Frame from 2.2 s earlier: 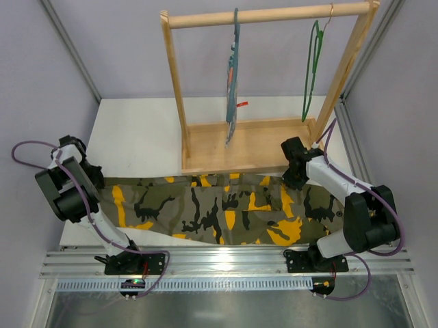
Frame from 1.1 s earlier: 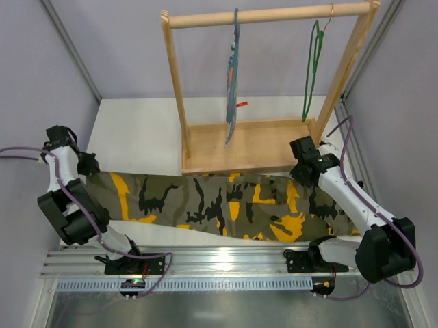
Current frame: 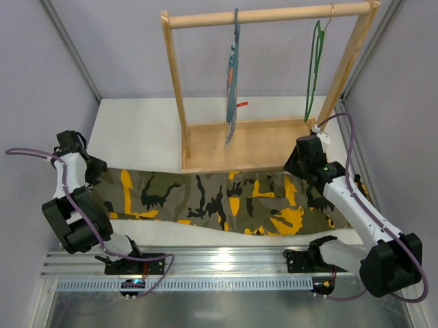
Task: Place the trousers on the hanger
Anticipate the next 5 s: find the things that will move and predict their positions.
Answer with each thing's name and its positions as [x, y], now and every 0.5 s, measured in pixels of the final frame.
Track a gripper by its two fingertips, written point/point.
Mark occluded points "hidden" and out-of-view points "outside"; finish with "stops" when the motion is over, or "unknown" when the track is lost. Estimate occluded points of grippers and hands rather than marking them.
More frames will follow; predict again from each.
robot's left gripper: [100, 181]/[105, 172] [105, 207]/[110, 199] [110, 219]/[113, 211] [107, 229]/[108, 224] [105, 226]/[106, 220] [104, 224]/[105, 217] [105, 221]/[105, 214] [103, 220]/[104, 213] [104, 218]/[104, 217] [102, 219]/[102, 219] [98, 218]/[98, 218]
robot's right gripper: [287, 165]/[295, 169] [288, 174]/[295, 178] [301, 182]/[308, 189] [302, 182]/[309, 188] [303, 181]/[310, 187] [304, 180]/[311, 186] [305, 180]/[312, 186] [305, 179]/[312, 185] [317, 179]/[324, 187] [357, 191]/[364, 208] [355, 216]/[359, 234]

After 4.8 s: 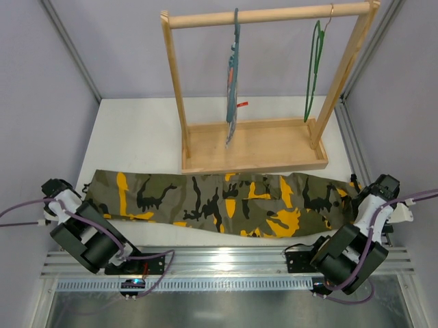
robot's left gripper: [98, 217]/[98, 217] [96, 219]/[96, 219] [91, 223]/[91, 223] [89, 222]/[89, 222] [89, 221]/[89, 221] [89, 221]/[89, 221] [89, 222]/[89, 222] [89, 221]/[89, 217] [86, 216]/[86, 207] [91, 215]/[91, 210] [89, 210]/[89, 210]
robot's right gripper: [356, 214]/[359, 233] [363, 223]/[363, 224] [365, 224]/[366, 230] [370, 180]/[373, 188] [341, 183]/[346, 191] [341, 186]/[344, 189] [357, 186]/[357, 186] [352, 181]/[356, 185] [343, 166]/[348, 170] [340, 171]/[345, 176] [335, 185]/[340, 190]

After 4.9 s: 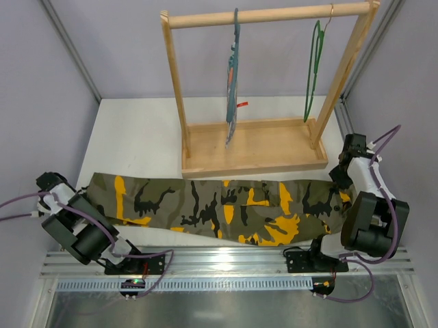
camouflage trousers: [231, 210] [231, 210] [231, 210] [231, 210] [231, 210] [231, 210] [236, 209] [247, 208] [259, 209] stops
robot's left gripper: [90, 211]/[90, 211] [84, 213]/[84, 213] [84, 223]/[85, 218] [88, 223]/[90, 212] [94, 225]/[95, 216] [94, 221]/[94, 221] [86, 208]/[86, 208] [130, 181]/[130, 181] [184, 222]/[184, 221] [177, 206]/[187, 201] [148, 201]/[158, 193]
robot's right gripper: [336, 182]/[340, 187] [336, 190]/[341, 195] [337, 189]/[342, 194] [298, 161]/[309, 164] [257, 198]/[268, 199] [255, 197]/[266, 198] [253, 200]/[264, 201] [254, 196]/[266, 197] [254, 195]/[269, 197] [220, 201]/[236, 202] [189, 193]/[201, 187]

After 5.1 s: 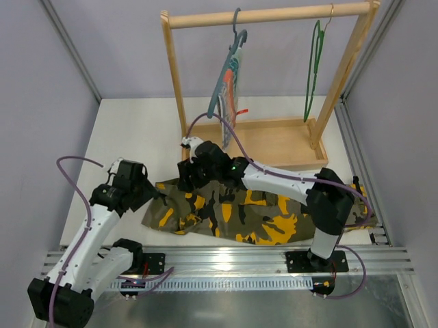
blue hanger with striped cloth: [229, 82] [233, 79] [232, 82] [235, 82] stops
robot's left gripper: [144, 201]/[155, 192] [134, 209]/[143, 197] [141, 216]/[148, 206] [143, 220]/[149, 210] [142, 223]/[149, 213] [139, 210]/[150, 195] [146, 207]/[157, 195] [152, 213]/[154, 210] stops
robot's right gripper: [179, 188]/[191, 180] [168, 190]/[178, 180] [161, 193]/[169, 183] [166, 187]/[166, 187] [171, 178]/[171, 178] [173, 178]/[173, 178] [174, 178]/[174, 178] [179, 177]/[181, 176] [170, 175]/[176, 170] [159, 184]/[164, 179] [164, 186]/[165, 185]

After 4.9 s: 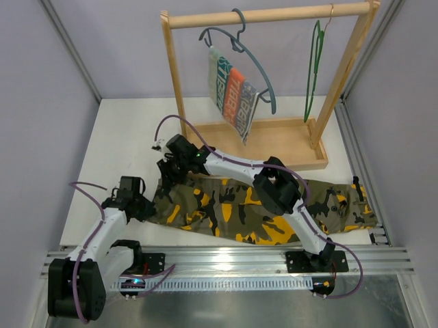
camouflage trousers: [259, 209] [259, 209] [259, 209] [259, 209] [259, 209] [259, 209] [254, 210] [249, 212] stops
robot's left gripper: [154, 212]/[154, 212] [154, 212]/[154, 212] [154, 212]/[154, 212] [149, 215]/[152, 210] [145, 194]/[156, 183] [152, 206]/[161, 199] [150, 206]/[150, 206] [136, 216]/[143, 208] [130, 189]/[141, 176] [136, 185]/[147, 173] [134, 190]/[146, 179]
robot's right gripper: [164, 188]/[167, 185] [165, 181]/[165, 181] [168, 176]/[168, 176] [168, 174]/[176, 171] [181, 186]/[192, 181] [195, 196]/[205, 190] [206, 199]/[217, 195] [198, 210]/[211, 211] [190, 218]/[202, 219] [196, 220]/[196, 220] [195, 231]/[203, 230]

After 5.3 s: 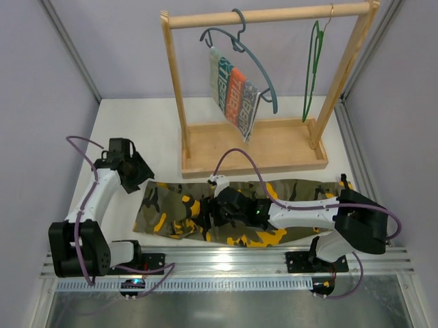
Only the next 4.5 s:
robot's left gripper: [140, 187]/[153, 177] [137, 172]/[150, 163] [140, 177]/[153, 168] [140, 178]/[153, 168] [138, 187]/[150, 177] [137, 192]/[148, 181] [135, 185]/[147, 175] [134, 176]/[147, 167] [139, 187]/[151, 178] [138, 198]/[149, 190]
robot's right gripper: [196, 222]/[211, 215] [188, 208]/[195, 191] [186, 212]/[187, 196] [185, 211]/[186, 195] [190, 208]/[190, 207] [176, 191]/[176, 191] [186, 190]/[195, 188] [197, 202]/[211, 199] [190, 215]/[203, 212] [197, 218]/[198, 218]

